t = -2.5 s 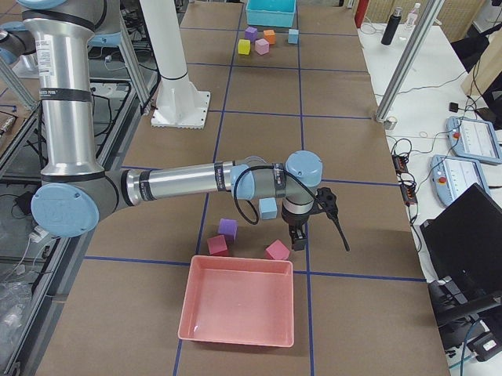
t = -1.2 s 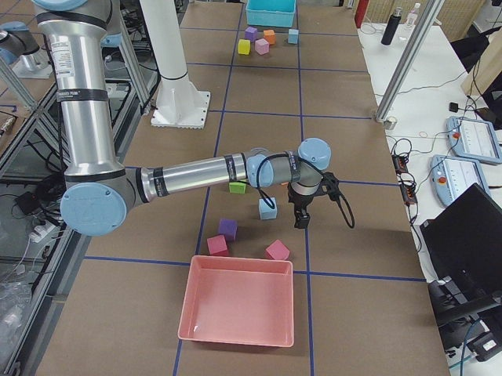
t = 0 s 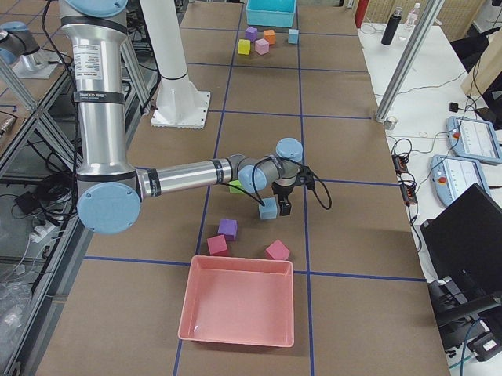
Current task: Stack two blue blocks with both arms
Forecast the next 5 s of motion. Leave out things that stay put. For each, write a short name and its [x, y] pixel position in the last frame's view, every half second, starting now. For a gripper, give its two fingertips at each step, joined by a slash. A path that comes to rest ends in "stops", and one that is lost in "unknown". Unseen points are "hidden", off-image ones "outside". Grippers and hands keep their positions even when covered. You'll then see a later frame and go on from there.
light blue block: [268, 208] [268, 208] [268, 208] [268, 208] [268, 208] [272, 197] [277, 184] [279, 162] [277, 126] [269, 109] [267, 106]
robot's left gripper: outside outside outside outside outside outside outside outside/[287, 1] [300, 5]/[298, 12] [303, 18]/[301, 25] [302, 26]/[301, 33]
robot's right gripper: [276, 195]/[282, 214] [271, 196]/[276, 215] [268, 198]/[273, 217] [266, 200]/[271, 218] [266, 201]/[271, 218] [267, 204]/[270, 215] [271, 191]/[275, 203] [285, 151]/[287, 163] [280, 117]/[280, 127] [268, 104]/[267, 113] [268, 100]/[267, 108]

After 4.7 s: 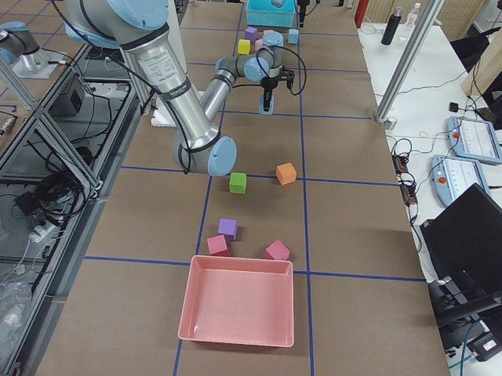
light blue block: [293, 36] [293, 36] [293, 36] [293, 36] [293, 36] [293, 36] [293, 36] [293, 35] [297, 35] [299, 37] [296, 47]
robot's left gripper: [303, 21]/[302, 28] [302, 27]/[300, 35] [300, 28]/[299, 35] [299, 28]/[297, 36] [298, 30]/[296, 38] [296, 30]/[295, 39] [295, 31]/[294, 39] [295, 32]/[294, 39] [296, 34]/[295, 39] [302, 34]/[302, 38] [294, 48]/[296, 53]
robot's right gripper: [267, 103]/[266, 111] [270, 100]/[268, 107] [272, 102]/[271, 109] [274, 102]/[273, 110] [275, 106]/[274, 113] [275, 107]/[274, 114] [278, 102]/[277, 114] [286, 100]/[286, 112] [303, 102]/[304, 116] [324, 125]/[329, 142] [337, 159]/[345, 180]

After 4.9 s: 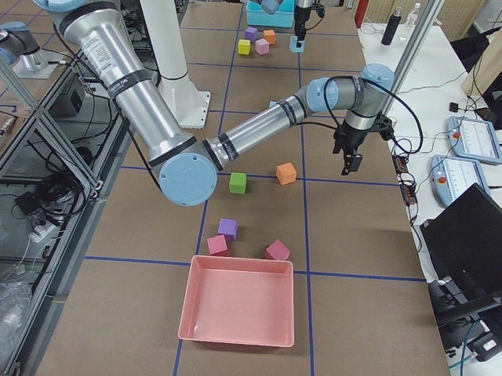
light blue block: [296, 45] [287, 68] [283, 83] [281, 92] [279, 96] [277, 98] stops
robot's left gripper: [296, 44]/[297, 49] [285, 69]/[287, 75] [278, 84]/[279, 90] [278, 91]/[280, 98] [279, 95]/[279, 103] [275, 97]/[275, 104] [274, 98]/[274, 105] [274, 98]/[274, 105] [274, 93]/[274, 104] [283, 73]/[282, 83] [302, 32]/[299, 40]
robot's right gripper: [336, 155]/[344, 175] [342, 201]/[352, 225] [333, 225]/[342, 251] stops

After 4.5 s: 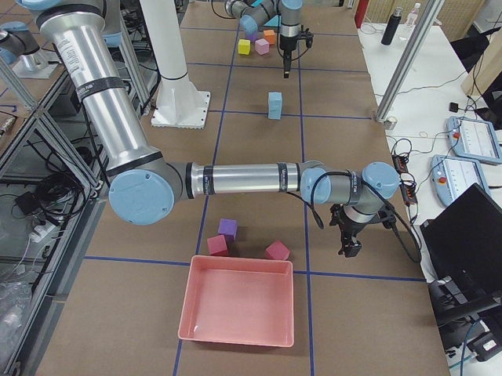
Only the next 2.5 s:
robot's left gripper: [284, 70]/[284, 80] [302, 29]/[300, 37] outside/[301, 5] outside outside outside

